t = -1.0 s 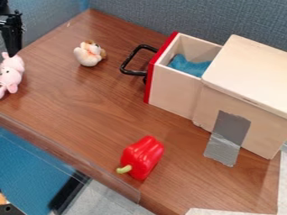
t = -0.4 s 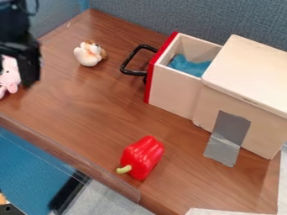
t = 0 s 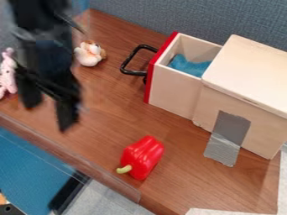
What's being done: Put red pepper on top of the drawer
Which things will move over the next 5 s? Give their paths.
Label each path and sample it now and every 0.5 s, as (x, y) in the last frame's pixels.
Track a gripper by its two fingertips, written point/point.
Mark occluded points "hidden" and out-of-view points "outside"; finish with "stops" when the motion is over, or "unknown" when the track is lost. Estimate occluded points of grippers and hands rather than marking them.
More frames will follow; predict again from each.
red bell pepper: (142, 158) (145, 156) (159, 149) (169, 147) (169, 147) (169, 147) (169, 147) (170, 152) (170, 152) (197, 120) (223, 88)
black robot gripper: (30, 108)/(64, 131) (106, 140)/(144, 163) (121, 154)/(155, 177) (121, 154)/(154, 176) (129, 147)/(160, 173) (150, 124)/(169, 151) (159, 118)/(176, 146) (145, 142)/(159, 171) (140, 148)/(154, 176) (167, 120)/(187, 144) (194, 92)/(220, 113)

